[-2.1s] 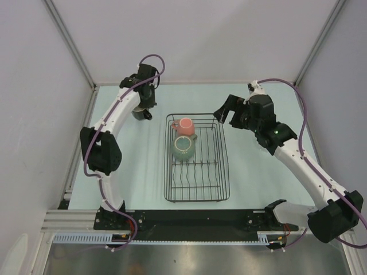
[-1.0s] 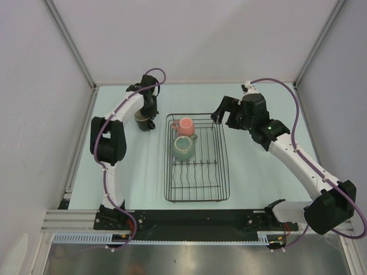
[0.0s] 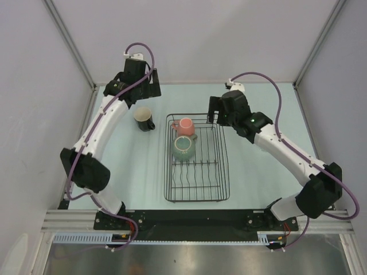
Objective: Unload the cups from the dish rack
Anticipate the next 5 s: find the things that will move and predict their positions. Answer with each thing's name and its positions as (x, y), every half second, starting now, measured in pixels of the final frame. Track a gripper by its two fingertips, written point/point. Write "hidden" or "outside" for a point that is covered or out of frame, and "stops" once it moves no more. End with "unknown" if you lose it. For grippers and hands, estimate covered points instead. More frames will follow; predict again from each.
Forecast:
pink mug: (185, 127) (185, 127) (185, 127) (185, 127) (185, 127) (186, 128) (192, 127) (199, 122) (203, 118) (205, 114) (196, 121)
robot's left gripper: (136, 95)/(157, 92) (131, 127)/(152, 123) (126, 131)/(147, 127) (127, 133)/(148, 130) (128, 133)/(149, 130) (129, 133)/(150, 130) (133, 133)/(153, 130) (140, 134)/(159, 129) (160, 131)/(174, 126) (172, 127)/(175, 122) (178, 125)/(180, 121)
robot's right gripper: (209, 116)/(229, 117) (188, 122)/(208, 117) (177, 129)/(195, 123) (178, 128)/(196, 123) (179, 128)/(193, 124) (180, 128)/(195, 124) (185, 123)/(201, 119) (199, 115)/(214, 116) (203, 112)/(212, 118) (209, 107)/(209, 114) (199, 114)/(199, 121)

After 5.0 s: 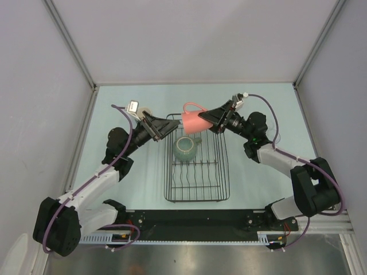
pink mug: (197, 120) (187, 124) (184, 126) (181, 124) (174, 120) (150, 119) (135, 135) (140, 141) (146, 139) stops
robot's left gripper: (177, 125)/(179, 121) (183, 127)/(185, 124) (186, 125)/(186, 125) (186, 123)/(187, 123) (181, 123)/(182, 122) (151, 120)/(153, 119) (141, 135)/(143, 134) (150, 142)/(152, 142) (153, 139)/(155, 139) (153, 139)/(155, 139) (154, 142)/(156, 142)
robot's right gripper: (199, 114)/(200, 120) (189, 118)/(190, 124) (185, 120)/(185, 126) (186, 117)/(186, 124) (197, 107)/(200, 116) (204, 106)/(215, 115) (204, 118)/(219, 123) (205, 120)/(220, 125) (208, 119)/(223, 125) stops

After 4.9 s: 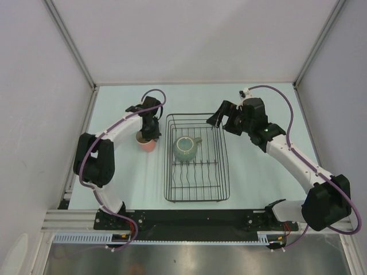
robot's left gripper: (154, 141)/(156, 141) (150, 142)/(160, 141) (146, 129)/(159, 126) (141, 120)/(157, 116) (144, 130)/(159, 127) (168, 143)/(181, 143) (178, 151)/(182, 151) (179, 158)/(181, 158) (178, 159)/(181, 159) (179, 156)/(183, 156) (179, 152)/(184, 152)
robot's right gripper: (208, 121)/(223, 126) (208, 123)/(223, 128) (207, 123)/(222, 128) (191, 143)/(209, 140) (195, 137)/(213, 136) (198, 132)/(216, 132) (195, 132)/(209, 132) (193, 136)/(203, 137) (193, 138)/(201, 138) (195, 145)/(204, 144) (195, 150)/(205, 148)

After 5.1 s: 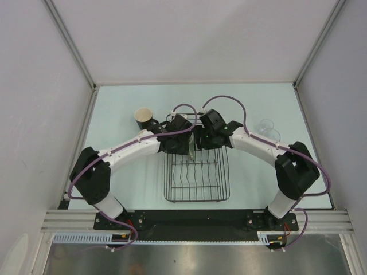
round green mug: (183, 145) (185, 143) (185, 143) (185, 140) (185, 138) (186, 135) (187, 134) (189, 126) (193, 114) (202, 109) (207, 107)
robot's left gripper: (176, 151)/(186, 152) (158, 132)/(177, 129) (147, 135)/(165, 130) (144, 138)/(163, 133) (144, 138)/(162, 134) (144, 138)/(162, 134) (145, 140)/(162, 136) (146, 138)/(164, 134) (153, 133)/(169, 128) (173, 121)/(183, 117) (183, 116)/(186, 113)
robot's right gripper: (195, 149)/(207, 147) (188, 152)/(201, 148) (188, 157)/(199, 153) (187, 151)/(196, 148) (190, 149)/(198, 146) (193, 148)/(196, 147) (193, 148)/(196, 147) (196, 144)/(199, 142) (197, 129)/(200, 129) (198, 129)/(200, 130) (203, 125)/(203, 126)

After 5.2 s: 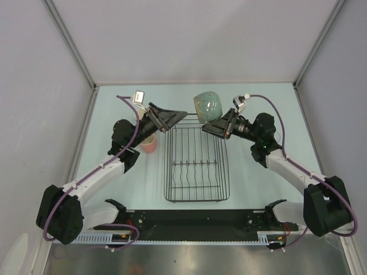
round green mug: (208, 107) (198, 112) (191, 114) (189, 115) (185, 120) (175, 118) (160, 109) (146, 111) (119, 131) (112, 135) (113, 136)
robot's left gripper: (185, 114)/(186, 112) (188, 111)/(189, 109) (191, 111)/(191, 111) (192, 111)/(192, 111) (190, 116)/(190, 116) (183, 108)/(184, 108) (172, 106)/(173, 106) (157, 105)/(159, 105) (126, 124)/(127, 124) (122, 128)/(123, 128) (123, 133)/(124, 132)
robot's right gripper: (202, 127)/(202, 128) (192, 135)/(192, 136) (186, 135)/(186, 136) (185, 135)/(185, 136) (193, 131)/(197, 133) (200, 123)/(212, 126) (206, 125)/(221, 128) (207, 125)/(223, 128) (204, 126)/(219, 128) (203, 127)/(219, 129) (201, 129)/(216, 130)

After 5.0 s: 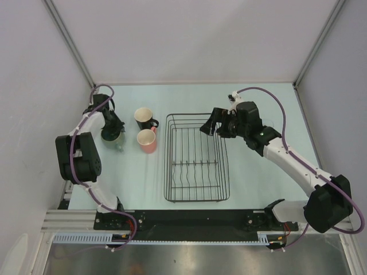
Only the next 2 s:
robot's left gripper: (123, 132)/(124, 131) (122, 131)/(123, 130) (117, 132)/(124, 126) (111, 111)/(124, 101) (142, 114)/(163, 112)

